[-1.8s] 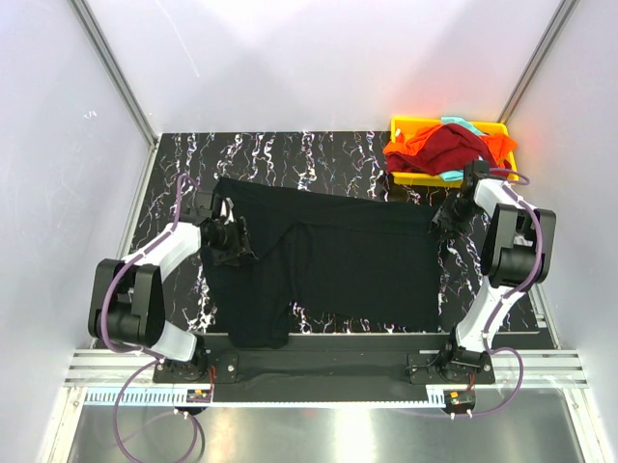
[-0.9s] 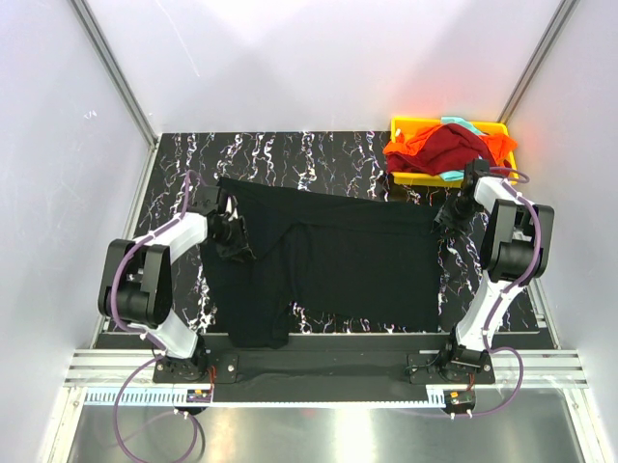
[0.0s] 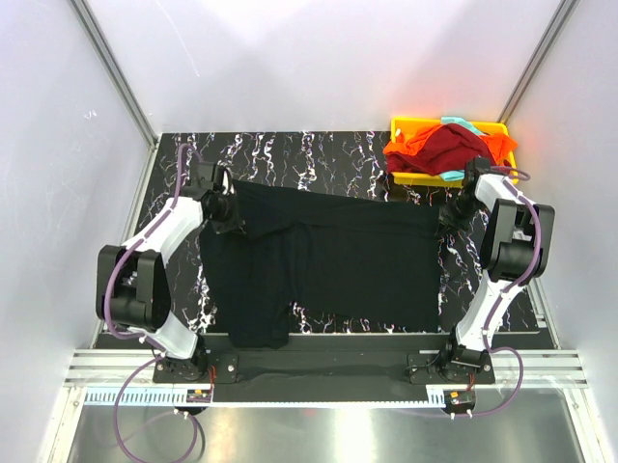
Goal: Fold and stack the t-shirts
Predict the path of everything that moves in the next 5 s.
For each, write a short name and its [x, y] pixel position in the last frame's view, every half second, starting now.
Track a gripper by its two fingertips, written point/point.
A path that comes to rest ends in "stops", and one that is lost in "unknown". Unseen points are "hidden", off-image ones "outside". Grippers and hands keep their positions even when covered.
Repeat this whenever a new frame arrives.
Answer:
left gripper: [242, 233]/[246, 232] [235, 227]/[239, 226] [227, 227]/[238, 225] [220, 227]/[238, 224] [213, 228]/[238, 223] [229, 206]/[242, 202] [236, 196]/[241, 194] [239, 188]/[246, 185] [217, 214]/[239, 203] [233, 234]/[248, 227] [239, 232]/[247, 230]
right gripper: [436, 234]/[438, 236] [433, 232]/[436, 234] [434, 225]/[443, 233] [435, 217]/[450, 232] [436, 209]/[457, 231] [435, 206]/[448, 216] [431, 207]/[437, 212] [432, 195]/[440, 203] [401, 188]/[422, 207] [292, 230]/[309, 237] [277, 234]/[289, 241]

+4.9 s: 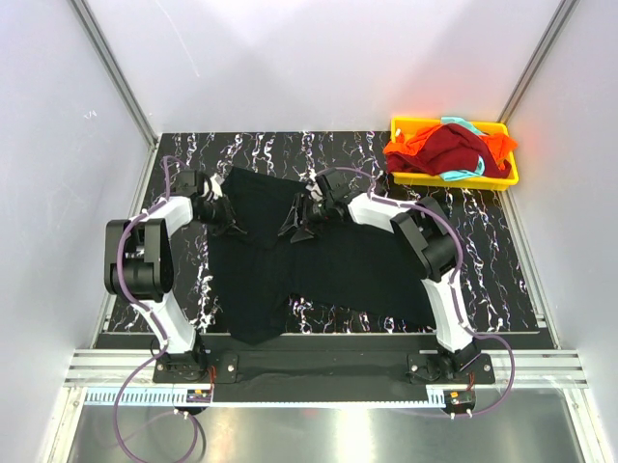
left gripper: [238, 235]/[247, 232] [241, 212]/[246, 210] [247, 201]/[250, 199] [250, 187]/[253, 185] [251, 183]/[254, 180] [252, 182]/[255, 180] [252, 182]/[255, 180] [250, 195]/[253, 193] [243, 212]/[246, 210] [241, 225]/[244, 223] [239, 237]/[242, 235]
right gripper: [278, 235]/[291, 242] [271, 226]/[281, 234] [272, 226]/[282, 235] [272, 227]/[280, 233] [270, 222]/[277, 229] [265, 220]/[272, 226] [270, 221]/[274, 224] [270, 227]/[274, 229] [275, 242]/[279, 243] [282, 245]/[285, 246] [287, 245]/[290, 247]

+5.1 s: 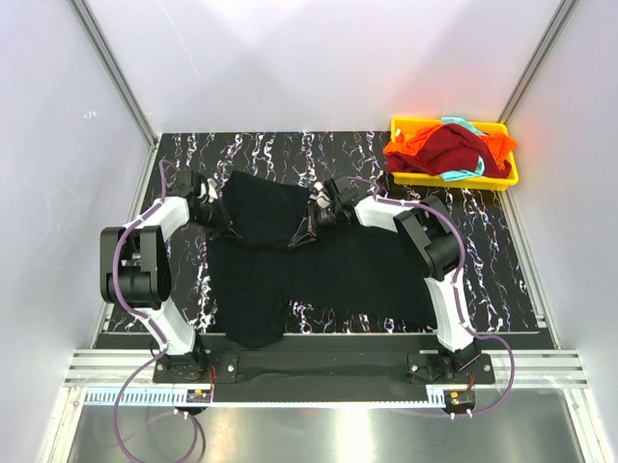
left gripper: [239, 238]/[242, 236] [237, 248]/[241, 246] [234, 250]/[240, 246] [234, 256]/[248, 248] [243, 251]/[252, 246] [242, 243]/[252, 237] [240, 250]/[250, 238] [239, 260]/[251, 248] [239, 255]/[253, 243] [241, 256]/[254, 246] [245, 250]/[253, 243]
right gripper: [288, 246]/[291, 248] [289, 250]/[292, 252] [291, 252]/[294, 254] [290, 251]/[293, 253] [291, 251]/[294, 253] [291, 252]/[294, 254] [296, 251]/[305, 257] [303, 251]/[314, 257] [307, 253]/[318, 258] [305, 249]/[316, 254] [301, 247]/[312, 252]

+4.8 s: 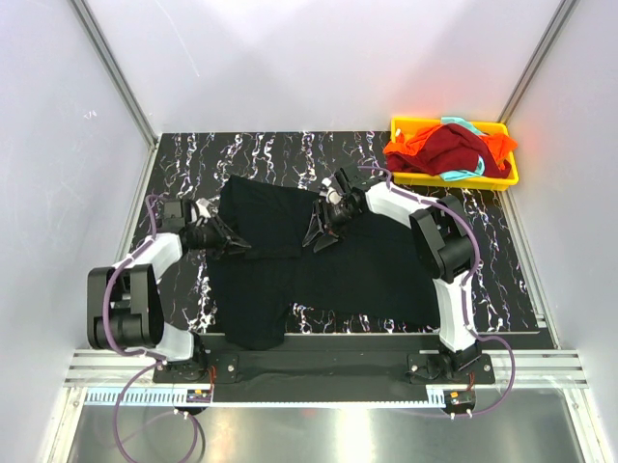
left gripper: [243, 253]/[251, 246] [249, 245]/[257, 238] [245, 251]/[257, 240] [242, 262]/[255, 249] [244, 264]/[252, 258] [242, 263]/[247, 260] [239, 261]/[244, 259] [239, 260]/[243, 258] [239, 259]/[243, 257] [238, 260]/[242, 258] [239, 221]/[243, 218]
right gripper: [302, 246]/[314, 252] [298, 248]/[308, 253] [295, 248]/[303, 253] [295, 249]/[302, 254] [295, 249]/[302, 255] [295, 249]/[300, 255] [291, 255]/[297, 259] [289, 259]/[293, 262] [290, 260]/[293, 262] [292, 263]/[295, 265] [336, 233]/[347, 237]

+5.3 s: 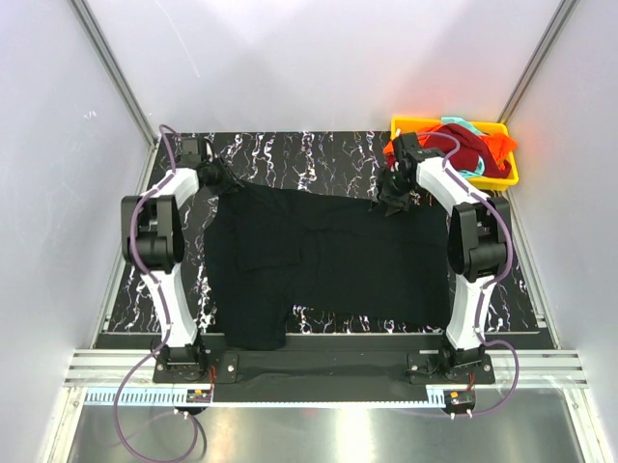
black t-shirt: [320, 259] [314, 255] [309, 251] [306, 248] [309, 247] [313, 247] stops
left gripper: [239, 190]/[244, 187] [233, 192]/[240, 188] [227, 194]/[235, 189] [215, 214]/[230, 206] [200, 257]/[222, 245] [200, 287]/[218, 272] [206, 304]/[223, 288] [208, 305]/[219, 288] [208, 297]/[216, 282] [212, 282]/[218, 268] [215, 268]/[220, 258]
right gripper: [370, 210]/[386, 215] [383, 214]/[400, 222] [396, 217]/[414, 230] [389, 229]/[410, 241] [371, 247]/[398, 255] [381, 250]/[412, 259] [379, 252]/[410, 262] [378, 258]/[409, 270] [383, 270]/[411, 283] [406, 283]/[422, 297] [423, 294]/[430, 308]

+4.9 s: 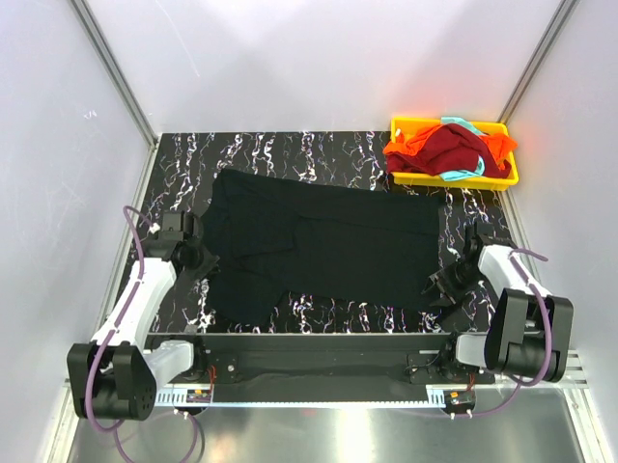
black t-shirt: [315, 245] [316, 244] [316, 243] [316, 242] [318, 227] [317, 219] stops
left gripper: [214, 270]/[219, 258] [217, 264]/[221, 255] [217, 259]/[221, 253] [215, 256]/[219, 253] [215, 220]/[219, 217] [225, 188]/[229, 185] [230, 184]/[234, 181] [233, 182]/[237, 179] [236, 180]/[240, 177] stops
right gripper: [422, 293]/[431, 308] [425, 297]/[430, 308] [426, 297]/[429, 305] [425, 295]/[428, 300] [430, 275]/[433, 278] [430, 249]/[433, 252] [427, 244]/[430, 246] [426, 239]/[429, 241] [426, 238]/[429, 240] [427, 237]/[430, 239] [425, 231]/[436, 240]

